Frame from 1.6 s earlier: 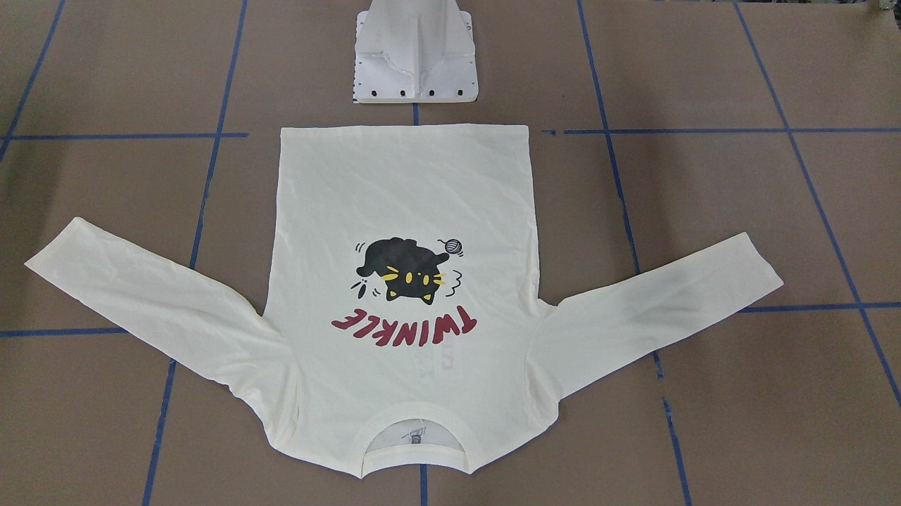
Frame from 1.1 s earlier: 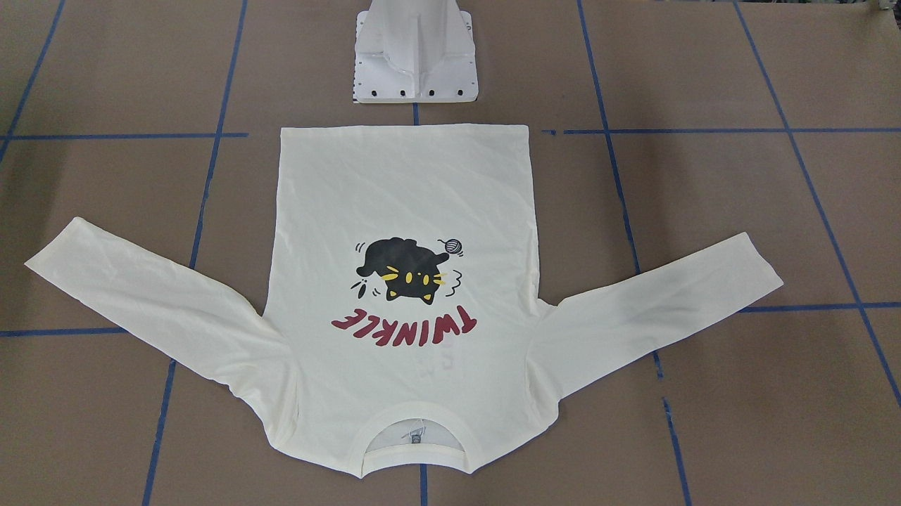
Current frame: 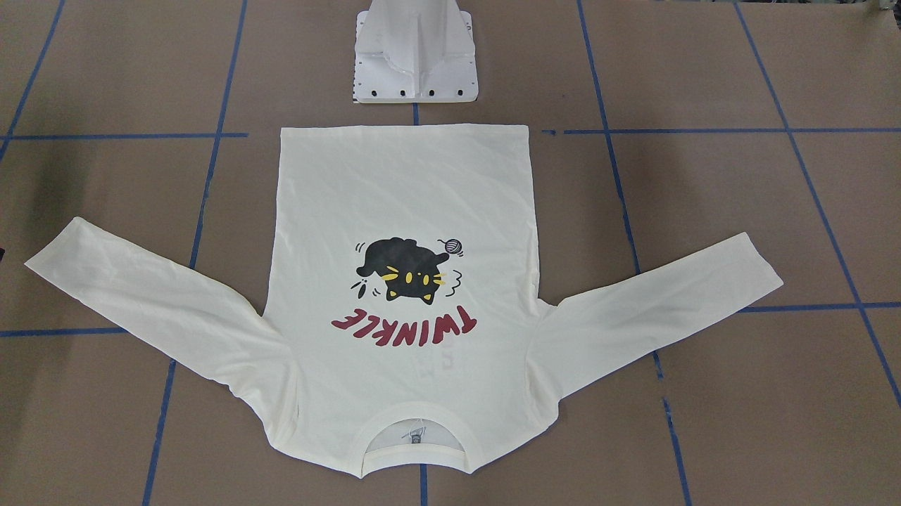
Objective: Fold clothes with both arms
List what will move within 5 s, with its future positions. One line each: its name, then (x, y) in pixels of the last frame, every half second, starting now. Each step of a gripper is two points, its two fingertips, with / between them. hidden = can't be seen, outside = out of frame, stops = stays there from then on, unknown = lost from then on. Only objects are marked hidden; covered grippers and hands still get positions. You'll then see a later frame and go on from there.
cream long-sleeve shirt with cat print: (407, 298) (407, 298) (407, 298) (407, 298) (407, 298) (407, 298) (408, 298) (410, 299) (412, 299) (423, 300) (431, 300)
robot's right gripper: outside (50, 240)/outside (60, 247)/(9, 254) (67, 248)/(18, 256) (71, 247)/(26, 255) (66, 247)/(34, 252) (56, 250)/(48, 251) (57, 249)/(56, 250) (120, 263)/(119, 263) (268, 284)/(267, 284) (417, 289)/(416, 290)

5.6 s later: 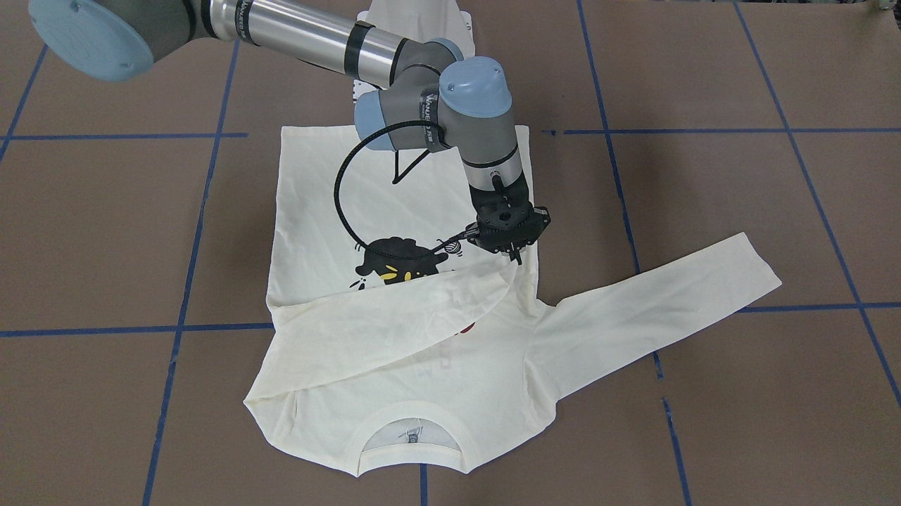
robot's left gripper: outside outside outside outside/(898, 227) (863, 239)/(818, 243) (792, 249)/(752, 259) (781, 258)/(742, 269) (781, 258)/(741, 269) (781, 258)/(742, 269) (781, 259)/(743, 270) (775, 262)/(747, 271)
robot's right gripper: (517, 263)/(516, 264) (538, 258)/(526, 261) (567, 248)/(522, 264) (507, 239)/(452, 246) (335, 234)/(274, 237) (239, 229)/(175, 235) (211, 222)/(147, 229) stops

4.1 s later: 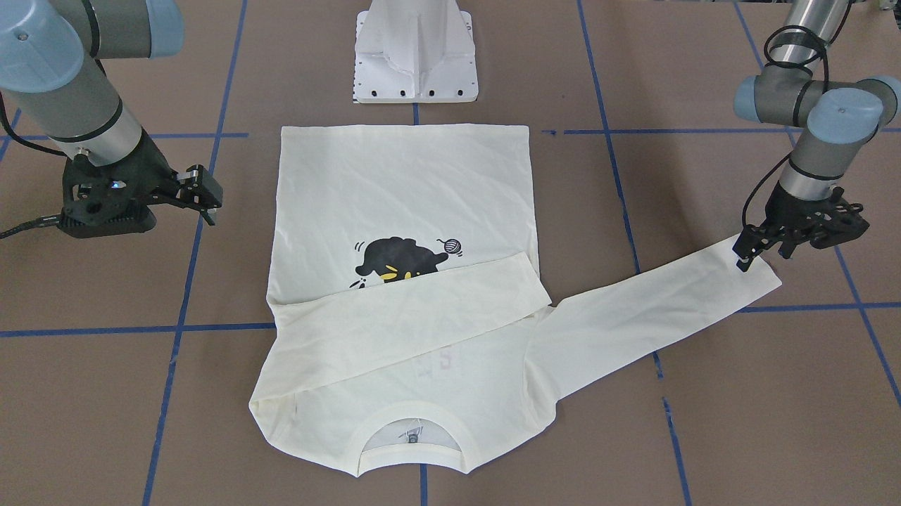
cream long-sleeve shirt with cat print: (438, 298) (438, 298) (438, 298) (438, 298) (438, 298) (438, 298) (434, 299) (430, 299) (422, 298) (414, 297) (405, 295)
robot's left gripper: (781, 258)/(742, 269) (780, 259)/(744, 270) (775, 262)/(747, 271) (774, 263)/(747, 271) (765, 266)/(752, 271) (758, 268)/(757, 268) (742, 263)/(741, 263) (692, 286)/(691, 286) (621, 295)/(620, 295) (482, 305)/(481, 305) (347, 264)/(346, 264)
robot's right gripper: (212, 221)/(148, 228) (212, 221)/(148, 228) (213, 221)/(149, 228) (213, 220)/(149, 227) (213, 220)/(149, 227) (213, 220)/(149, 227) (208, 219)/(143, 226) (171, 213)/(106, 217) (147, 216)/(82, 216) (99, 210)/(35, 210) (78, 208)/(15, 207)

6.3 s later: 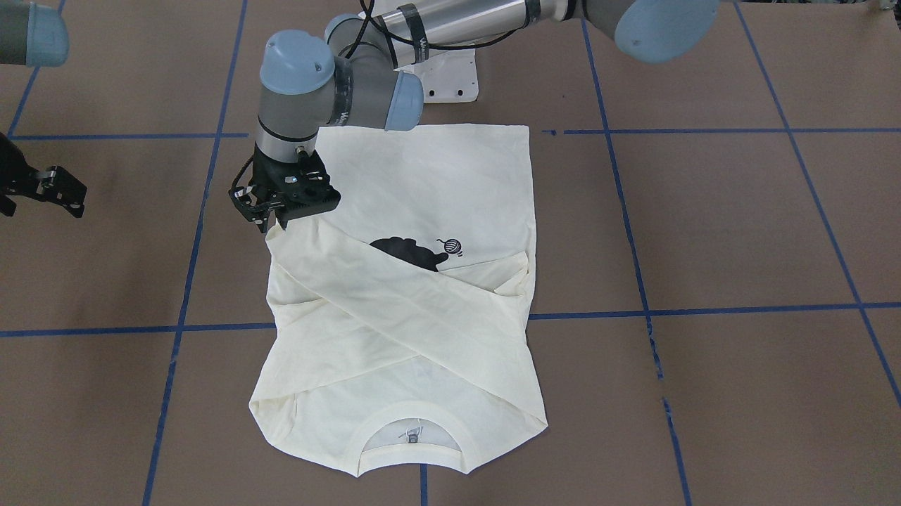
robot's left gripper: (280, 226)/(265, 229) (309, 216)/(259, 219) (376, 200)/(324, 200) (492, 178)/(443, 171) (539, 161)/(491, 153) (538, 156)/(491, 148) (536, 154)/(489, 146) (536, 154)/(489, 146) (538, 155)/(490, 147) (541, 156)/(494, 150) (537, 126)/(499, 130)
robot's right gripper: (79, 213)/(16, 212) (81, 215)/(18, 214) (132, 215)/(74, 213) (234, 183)/(186, 179) (304, 141)/(261, 136) (312, 134)/(270, 129) (307, 138)/(268, 132) (300, 139)/(278, 136) (297, 136)/(290, 135) stops

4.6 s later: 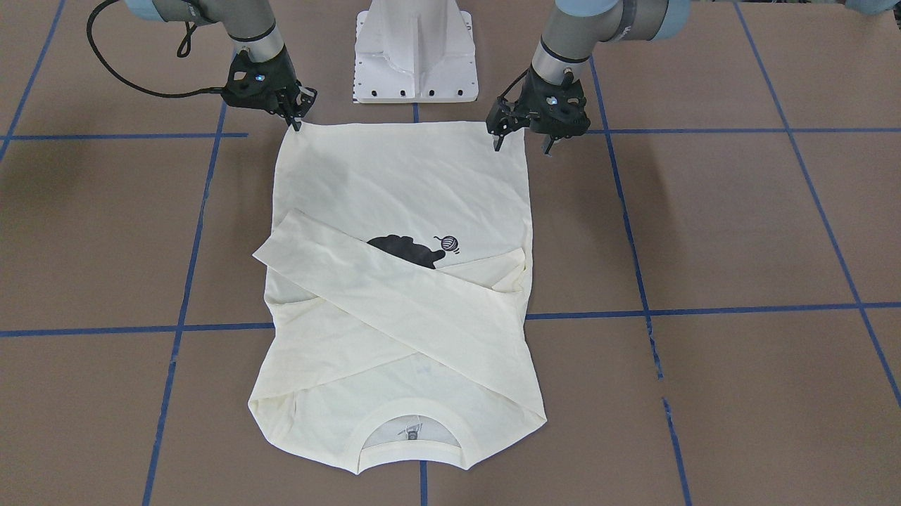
cream long-sleeve shirt with cat print: (400, 292) (400, 292) (400, 292) (400, 292) (400, 292) (400, 292) (400, 292) (401, 287) (403, 275) (407, 236) (412, 209)
robot's left gripper: (542, 153)/(497, 150) (532, 117)/(496, 122) (525, 113)/(490, 121) (534, 126)/(500, 135) (537, 126)/(504, 135) (533, 126)/(503, 135) (525, 130)/(507, 134) (516, 131)/(513, 132) (510, 109)/(508, 109) (506, 48)/(505, 48) (508, 25)/(506, 25)
robot's right gripper: (298, 130)/(296, 130) (294, 133)/(291, 132) (294, 133)/(292, 132) (294, 133)/(292, 132) (295, 133)/(292, 132) (294, 133)/(291, 133) (294, 133)/(292, 133) (293, 134)/(291, 134) (288, 125)/(285, 125) (284, 78)/(282, 78) (284, 54)/(282, 54)

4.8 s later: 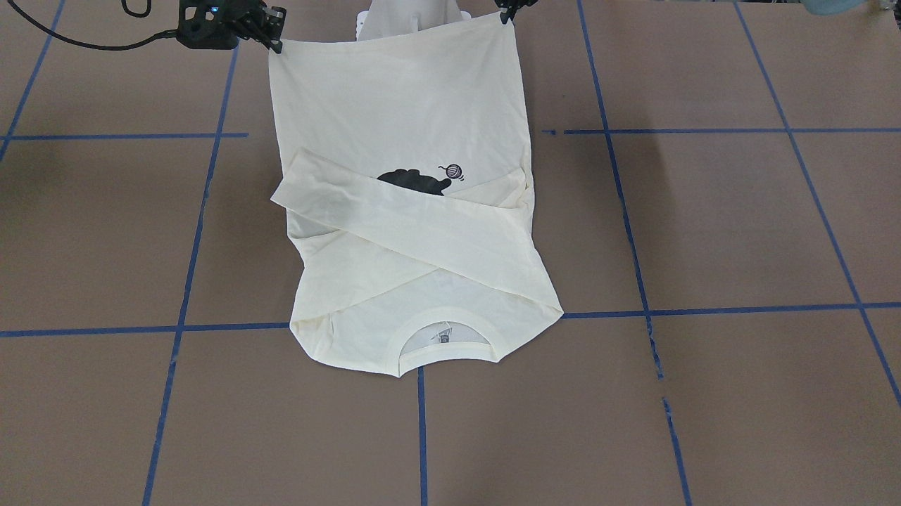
cream long-sleeve shirt with cat print: (411, 201) (414, 219) (417, 237) (420, 253) (420, 261) (420, 270) stops
robot's left gripper: (506, 24)/(504, 24) (515, 40)/(513, 40) (535, 83)/(533, 83) (549, 132)/(547, 132) (573, 226)/(571, 226) (575, 273)/(573, 274) (582, 289)/(580, 289) (575, 292)/(573, 292) (580, 292)/(556, 298) (592, 271)/(544, 283) (591, 242)/(541, 253)
robot's right gripper: (280, 51)/(278, 51) (290, 81)/(287, 81) (284, 141)/(281, 141) (286, 196)/(284, 196) (305, 292)/(302, 292) (300, 360)/(297, 359) (298, 364)/(295, 363) (305, 360)/(302, 360) (316, 359)/(292, 354) (322, 305)/(276, 299) (311, 242)/(269, 238)

